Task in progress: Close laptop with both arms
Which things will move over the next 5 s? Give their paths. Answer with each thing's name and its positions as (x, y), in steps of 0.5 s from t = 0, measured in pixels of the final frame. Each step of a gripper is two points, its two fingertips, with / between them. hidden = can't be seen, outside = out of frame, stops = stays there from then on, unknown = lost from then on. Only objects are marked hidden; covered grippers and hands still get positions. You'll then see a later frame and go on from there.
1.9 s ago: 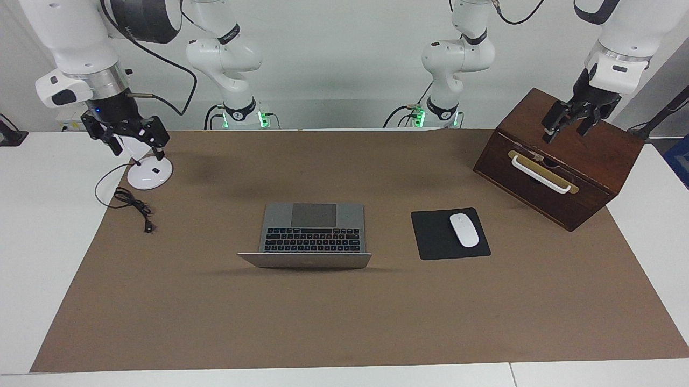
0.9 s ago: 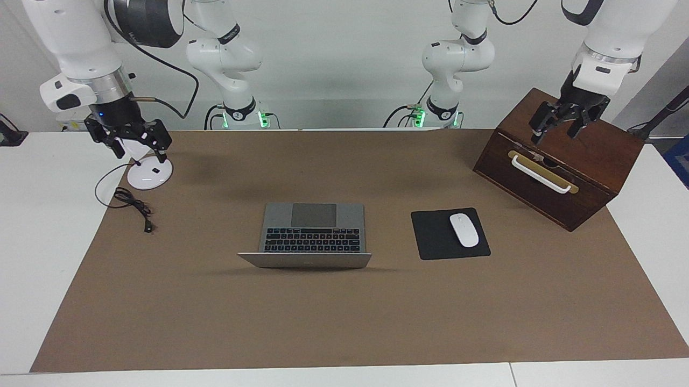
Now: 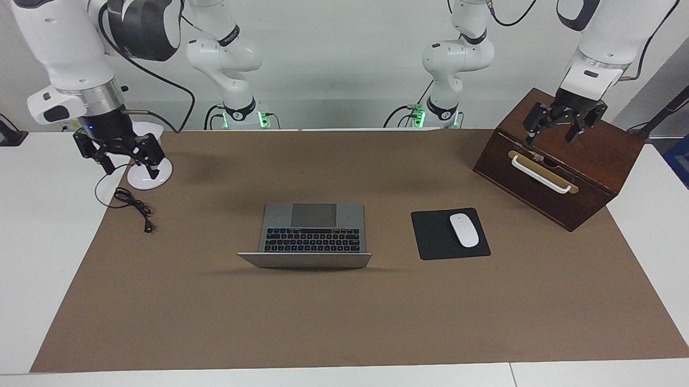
robot's left gripper: (533, 141)/(568, 138) (532, 141)/(568, 139) (531, 141)/(567, 139) (527, 141)/(564, 139) (525, 141)/(561, 139) (524, 142)/(560, 140) (502, 155)/(516, 155) (449, 158)/(449, 158) (398, 161)/(399, 161) (376, 178)/(377, 178) (365, 190)/(366, 190)
robot's right gripper: (113, 172)/(154, 177) (114, 194)/(143, 197) (134, 234)/(134, 234) (133, 260)/(133, 260) (142, 292)/(142, 292) (204, 293)/(204, 293) (230, 290)/(230, 290) (261, 282)/(261, 282) (278, 276)/(278, 276) (293, 270)/(294, 270) (290, 272)/(291, 272)

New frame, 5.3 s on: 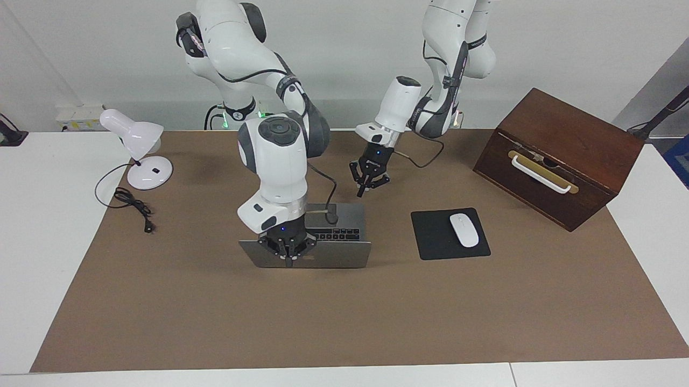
robot's left gripper: (359, 197)/(359, 197) (355, 209)/(355, 209) stops
robot's right gripper: (289, 264)/(289, 264) (285, 258)/(285, 258) (283, 252)/(283, 252) (283, 233)/(283, 233) (283, 227)/(283, 227) (279, 232)/(279, 232) (281, 231)/(281, 232) (283, 231)/(283, 231) (286, 234)/(286, 234) (293, 222)/(293, 222) (291, 220)/(292, 220)

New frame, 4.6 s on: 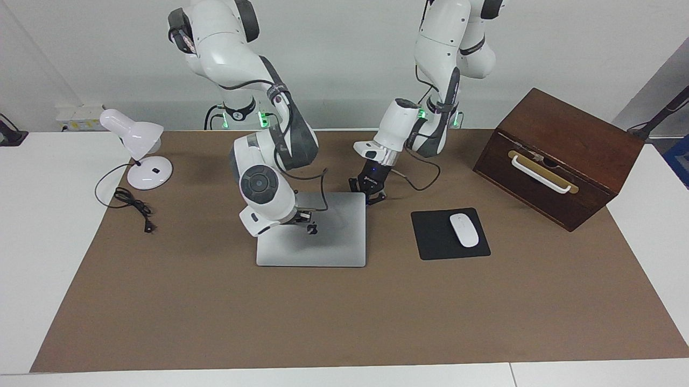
robot's left gripper: (357, 213)/(357, 213) (357, 213)/(357, 213) (357, 213)/(357, 213) (357, 213)/(357, 213) (357, 213)/(357, 213) (361, 215)/(361, 215) (377, 207)/(377, 207) (397, 191)/(399, 192) (422, 185)/(449, 189) (492, 176)/(524, 173) (514, 148)/(547, 144)
robot's right gripper: (293, 221)/(293, 221) (292, 220)/(292, 220) (292, 221)/(292, 221) (273, 218)/(273, 218) (216, 241)/(228, 241) (157, 204)/(198, 206) (131, 142)/(177, 145) (136, 140)/(178, 143) (144, 139)/(184, 142) (150, 138)/(190, 140) (145, 140)/(186, 143)

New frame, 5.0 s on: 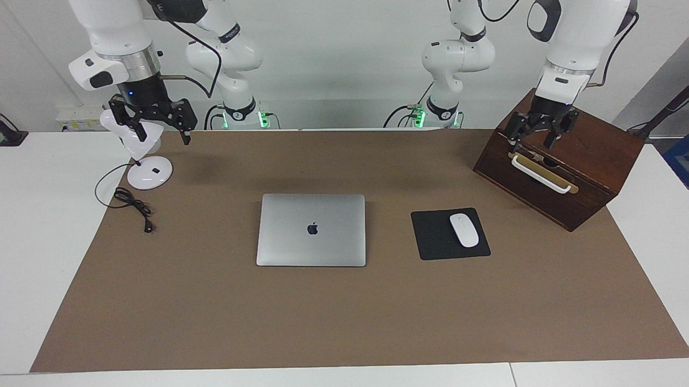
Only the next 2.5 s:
robot's left gripper: (514, 150)/(547, 146) (510, 128)/(542, 123) (512, 128)/(546, 125) (517, 131)/(552, 129) stops

